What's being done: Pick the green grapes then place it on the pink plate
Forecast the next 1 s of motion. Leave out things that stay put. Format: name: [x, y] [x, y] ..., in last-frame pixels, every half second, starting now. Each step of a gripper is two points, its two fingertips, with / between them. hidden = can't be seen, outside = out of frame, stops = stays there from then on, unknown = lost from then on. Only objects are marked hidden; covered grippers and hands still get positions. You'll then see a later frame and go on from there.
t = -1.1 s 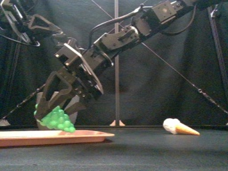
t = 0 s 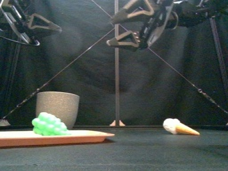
right gripper: [112, 21]/[107, 43] [140, 19]/[134, 36] [153, 16]/[145, 32]

